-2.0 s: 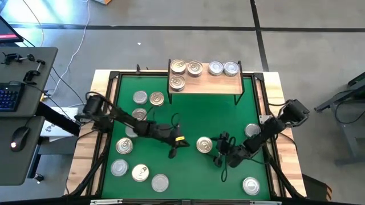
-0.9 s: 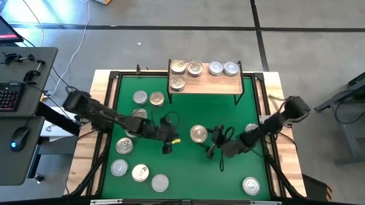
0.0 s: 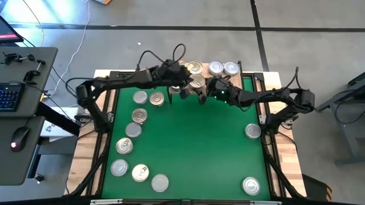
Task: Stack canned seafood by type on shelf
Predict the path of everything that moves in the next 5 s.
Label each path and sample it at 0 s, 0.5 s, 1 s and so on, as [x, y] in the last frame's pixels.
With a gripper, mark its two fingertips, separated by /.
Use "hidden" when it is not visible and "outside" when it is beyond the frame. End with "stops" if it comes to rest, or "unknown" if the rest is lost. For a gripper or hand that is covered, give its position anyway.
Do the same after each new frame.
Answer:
silver can: [253, 131] [253, 131] [253, 131] [253, 131] hidden hidden hidden [253, 131] hidden [216, 137] [215, 137]
robot's left gripper: [193, 80]/[193, 80] [194, 83]/[194, 83] [192, 82]/[192, 82] [191, 82]/[191, 82] [188, 85]/[188, 85] [183, 115]/[183, 115] [181, 124]/[181, 124] [179, 125]/[179, 125] [180, 125]/[180, 125] [180, 127]/[180, 127] [182, 130]/[182, 130]
robot's right gripper: [193, 88]/[201, 79] [193, 90]/[202, 80] [196, 90]/[204, 80] [207, 94]/[217, 83] [210, 124]/[218, 111] [228, 144]/[236, 133] [243, 136]/[254, 128] [250, 131]/[251, 130] [228, 135]/[228, 135] [201, 136]/[202, 135] [222, 143]/[226, 134]

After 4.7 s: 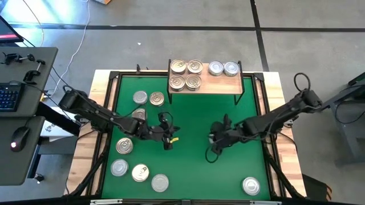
silver can: [216, 137] [214, 136] [213, 136] [211, 135] [208, 136] [205, 136] [203, 137] [200, 137] [198, 138] [197, 138] [195, 140]
robot's left gripper: [180, 128]/[180, 128] [186, 135]/[186, 135] [193, 139]/[193, 139] [194, 139]/[194, 139] [194, 138]/[194, 138] [195, 138]/[195, 138] [194, 139]/[194, 139] [194, 139]/[194, 139] [188, 140]/[188, 140] [189, 138]/[189, 138] [189, 136]/[189, 136]
robot's right gripper: [209, 137]/[210, 134] [227, 148]/[232, 137] [219, 149]/[223, 138] [214, 142]/[217, 131] [212, 142]/[214, 130] [210, 144]/[211, 132] [201, 146]/[203, 133] [200, 145]/[202, 133] [203, 145]/[205, 135] [204, 144]/[206, 133] [197, 146]/[198, 133]

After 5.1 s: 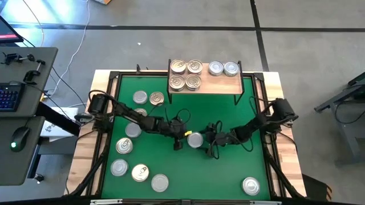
silver can: [195, 140] [193, 140] [197, 137] [214, 99] [217, 83] [216, 83] [215, 84] stops
robot's left gripper: [189, 136]/[189, 136] [186, 131]/[186, 131] [184, 131]/[184, 131] [196, 119]/[196, 119] [211, 82]/[211, 82] [217, 84]/[217, 84] [216, 83]/[216, 83] [214, 84]/[214, 84] stops
robot's right gripper: [195, 146]/[196, 133] [192, 148]/[195, 136] [196, 144]/[201, 131] [213, 100]/[223, 91] [213, 88]/[222, 80] [212, 90]/[221, 81] [211, 91]/[221, 82] [211, 91]/[221, 81] [211, 90]/[221, 80] [212, 91]/[220, 81] [214, 93]/[223, 83]

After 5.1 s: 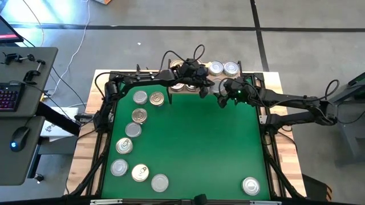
silver can: [251, 186] [251, 186] [251, 186] [251, 186] [251, 186] [251, 186] [251, 186] hidden [215, 162] [198, 150] [196, 149]
robot's left gripper: [213, 85]/[213, 85] [213, 84]/[213, 84] [212, 84]/[212, 84] [211, 80]/[211, 80] [195, 106]/[195, 106] [185, 135]/[185, 135] [181, 138]/[181, 138] [181, 138]/[181, 138] [181, 138]/[181, 138] [181, 138]/[181, 138] [175, 146]/[175, 146]
robot's right gripper: [214, 93]/[223, 83] [212, 89]/[221, 81] [214, 87]/[225, 79] [216, 87]/[227, 78] [216, 124]/[224, 110] [240, 161]/[247, 149] [250, 193]/[251, 191] [245, 185]/[245, 184] [215, 162]/[215, 162] [195, 146]/[195, 146] [214, 151]/[214, 149]

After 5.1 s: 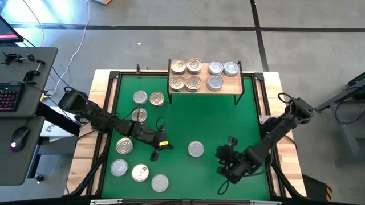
silver can: [196, 149] [196, 149] [194, 147] [193, 145] [192, 145] [192, 144] [192, 141] [197, 139] [215, 121] [234, 90] [231, 85]
robot's left gripper: [173, 149]/[173, 149] [180, 154]/[180, 154] [189, 154]/[189, 154] [188, 152]/[188, 152] [183, 147]/[183, 147] [187, 147]/[187, 147] [189, 147]/[189, 147] [181, 147]/[181, 147] [195, 135]/[195, 135] [217, 83]/[217, 83] [226, 80]/[226, 80]
robot's right gripper: [214, 154]/[216, 150] [205, 154]/[207, 141] [195, 156]/[196, 143] [195, 152]/[198, 141] [198, 154]/[200, 144] [193, 153]/[195, 139] [191, 150]/[193, 136] [195, 148]/[199, 136] [211, 130]/[218, 119] [229, 95]/[240, 89] [226, 91]/[236, 85]

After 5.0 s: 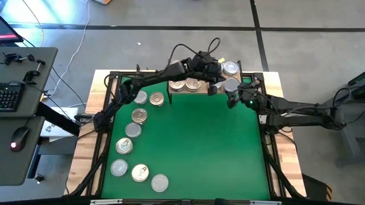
robot's left gripper: [226, 80]/[226, 80] [229, 82]/[229, 82] [226, 84]/[226, 84] [224, 83]/[224, 83] [227, 80]/[227, 80] [230, 85]/[230, 85] [225, 83]/[225, 83] [228, 81]/[228, 81] [202, 65]/[202, 65] [177, 63]/[177, 63] [167, 73]/[167, 73]
robot's right gripper: [226, 91]/[236, 85] [223, 93]/[233, 85] [223, 93]/[234, 84] [225, 92]/[236, 82] [225, 94]/[236, 84] [224, 94]/[235, 84] [225, 94]/[235, 84] [228, 87]/[239, 78] [220, 90]/[228, 82] [225, 82]/[227, 80] [213, 82]/[215, 80]

